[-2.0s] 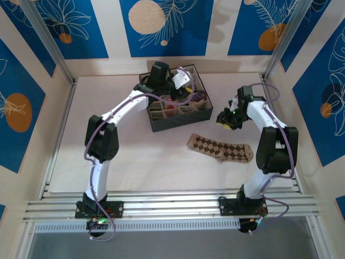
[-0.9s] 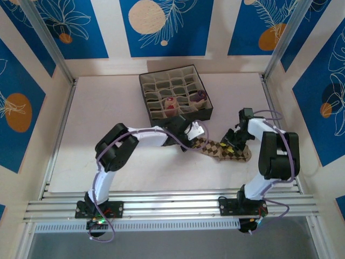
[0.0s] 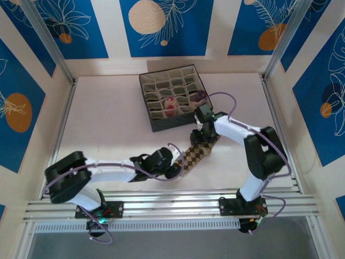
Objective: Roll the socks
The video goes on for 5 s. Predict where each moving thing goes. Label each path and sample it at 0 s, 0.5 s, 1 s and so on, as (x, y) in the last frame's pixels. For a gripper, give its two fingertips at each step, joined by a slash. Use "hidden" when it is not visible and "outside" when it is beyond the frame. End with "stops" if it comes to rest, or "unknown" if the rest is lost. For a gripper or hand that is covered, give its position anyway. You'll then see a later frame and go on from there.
brown argyle socks: (196, 153) (196, 150) (195, 151) (193, 155) (193, 156) (193, 157) (193, 157) (188, 155) (186, 151) (188, 148) (188, 147)
robot's left gripper: (177, 164)/(181, 167) (145, 154)/(151, 157) (143, 157)/(149, 160) (164, 165)/(166, 174) (174, 165)/(172, 178) (177, 166)/(175, 177) (176, 173)/(176, 173) (173, 175)/(173, 175) (181, 172)/(181, 172) (183, 166)/(183, 166) (181, 165)/(182, 166)
robot's right gripper: (194, 143)/(203, 141) (182, 164)/(190, 159) (177, 173)/(183, 168) (179, 178)/(181, 177) (182, 181)/(184, 180) (181, 179)/(183, 178) (179, 174)/(186, 172) (190, 164)/(195, 164) (188, 154)/(195, 154) (187, 167)/(195, 167) (193, 164)/(197, 165)

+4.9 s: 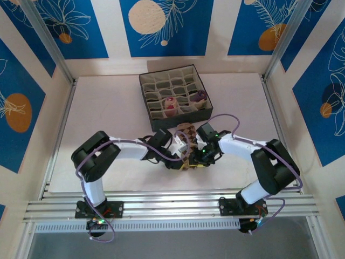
robot's left gripper: (183, 165)/(183, 166) (180, 157)/(180, 163) (183, 165)/(182, 171) (184, 166)/(183, 173) (187, 165)/(186, 169) (189, 167)/(189, 167) (186, 166)/(186, 166) (185, 163)/(185, 163) (181, 159)/(182, 160) (178, 157)/(178, 161) (184, 162)/(182, 170)
robot's right gripper: (191, 164)/(197, 165) (194, 164)/(197, 165) (195, 164)/(198, 164) (195, 164)/(197, 165) (194, 165)/(197, 165) (191, 157)/(194, 158) (188, 163)/(193, 164) (187, 165)/(193, 166) (190, 162)/(190, 162) stops

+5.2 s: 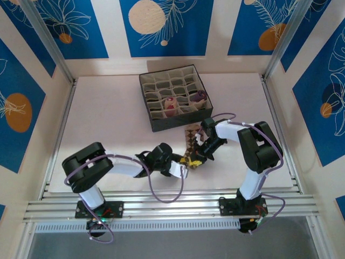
robot's left gripper: (184, 161)/(182, 169) (185, 164)/(185, 164) (187, 165)/(187, 165) (188, 163)/(188, 163) (187, 163)/(188, 165) (180, 158)/(180, 165) (188, 160)/(187, 169) (188, 164)/(188, 164) (188, 162)/(188, 162) (186, 161)/(186, 161) (182, 159)/(182, 161)
robot's right gripper: (191, 164)/(191, 165) (190, 166)/(192, 167) (197, 155)/(201, 157) (195, 160)/(199, 162) (198, 163)/(198, 163) (198, 163)/(198, 163) (197, 163)/(197, 164) (194, 160)/(195, 161) (194, 155)/(200, 157) (192, 160)/(196, 162) (193, 161)/(193, 161)

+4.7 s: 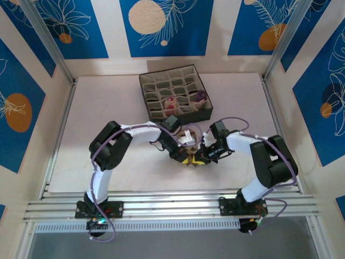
brown argyle socks: (189, 148) (187, 147) (187, 147) (187, 147) (186, 146) (186, 146) (186, 145) (186, 145) (186, 145) stops
robot's left gripper: (186, 161)/(186, 161) (179, 155)/(179, 159) (186, 158)/(185, 166) (188, 163)/(188, 163) (186, 160)/(186, 160) (183, 158)/(184, 159) (179, 154)/(180, 161) (186, 157)/(185, 166) (184, 155)/(184, 155) (183, 152)/(183, 152) (181, 152)/(182, 154)
robot's right gripper: (194, 162)/(194, 162) (193, 161)/(193, 161) (193, 162)/(193, 162) (193, 159)/(199, 161) (190, 155)/(195, 157) (190, 157)/(191, 157) (190, 158)/(190, 158) (189, 158)/(190, 158) (189, 156)/(196, 159) (186, 148)/(192, 150) (187, 152)/(187, 152)

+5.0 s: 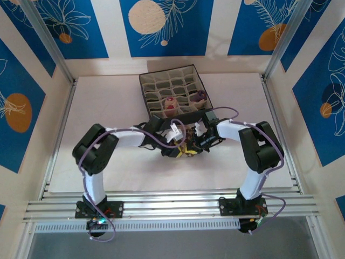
brown argyle socks: (185, 142) (183, 141) (183, 141) (183, 142) (183, 142) (183, 143) (182, 143) (182, 143) (181, 143) (179, 143) (178, 143)
robot's right gripper: (187, 152)/(187, 152) (187, 152)/(187, 152) (187, 152)/(187, 152) (189, 150)/(194, 152) (182, 141)/(187, 143) (183, 147)/(187, 150) (184, 149)/(184, 149) (185, 146)/(189, 148) (184, 150)/(187, 151) (185, 152)/(185, 152) (186, 152)/(186, 152)

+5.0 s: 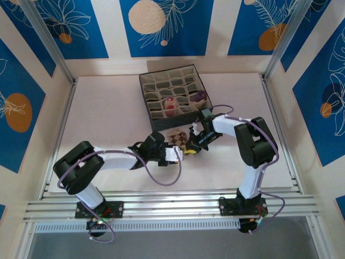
robot's left gripper: (179, 151)/(179, 158) (182, 149)/(181, 156) (183, 151)/(183, 151) (180, 150)/(180, 151) (179, 151)/(180, 151) (177, 150)/(177, 152) (172, 146)/(172, 151) (177, 151)/(177, 159) (178, 152)/(178, 152) (176, 149)/(176, 149) (176, 149)/(176, 149)
robot's right gripper: (186, 152)/(186, 152) (186, 153)/(186, 153) (186, 151)/(189, 153) (188, 143)/(194, 145) (181, 148)/(186, 150) (181, 149)/(182, 149) (181, 151)/(181, 151) (180, 151)/(181, 152) (181, 151)/(185, 154) (184, 138)/(189, 140) (180, 144)/(182, 145)

